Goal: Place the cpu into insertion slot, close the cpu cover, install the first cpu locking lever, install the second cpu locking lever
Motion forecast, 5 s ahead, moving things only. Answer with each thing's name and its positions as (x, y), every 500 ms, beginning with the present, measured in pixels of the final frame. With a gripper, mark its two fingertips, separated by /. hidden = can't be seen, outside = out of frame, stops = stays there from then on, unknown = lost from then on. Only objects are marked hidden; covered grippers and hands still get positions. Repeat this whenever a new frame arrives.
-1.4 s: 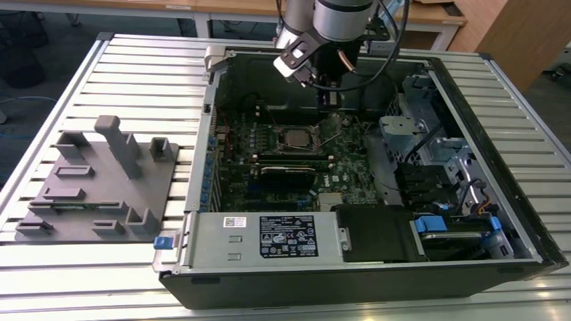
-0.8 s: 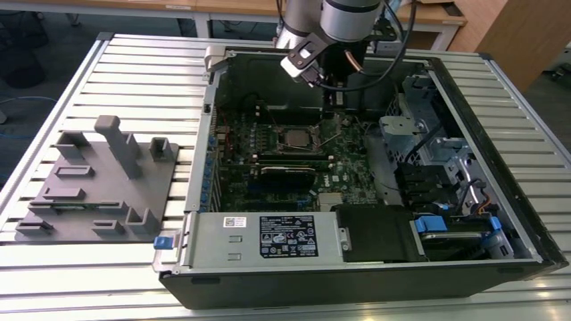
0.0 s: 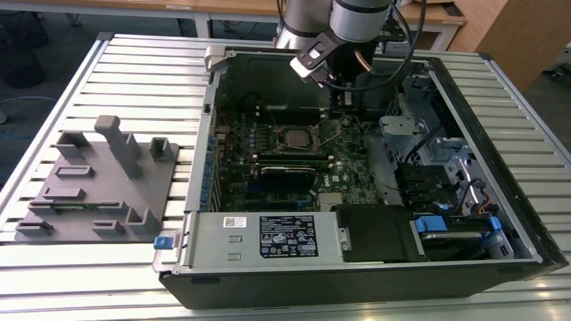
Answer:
gripper: (335, 118)/(335, 118) (339, 118)/(339, 118) (343, 118)/(343, 118) (348, 118)/(348, 118) (351, 118)/(351, 118) (351, 120)/(351, 120) (351, 122)/(351, 122) (350, 123)/(350, 123) (348, 124)/(348, 123) (345, 124)/(345, 124) (341, 123)/(341, 123)

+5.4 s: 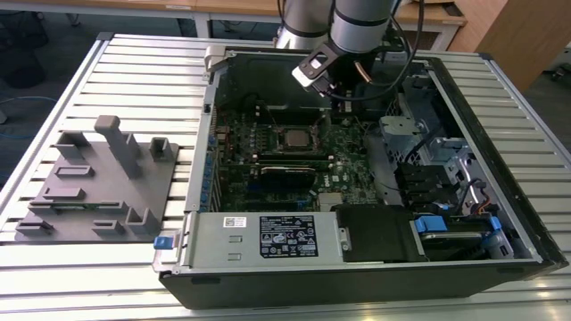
metal cpu locking lever: (320, 130) (315, 129) (308, 131) (297, 144) stops
gripper: (336, 123)/(336, 123) (328, 122)/(328, 122) (324, 122)/(324, 122) (324, 122)/(324, 122) (323, 122)/(323, 122) (320, 122)/(320, 122) stops

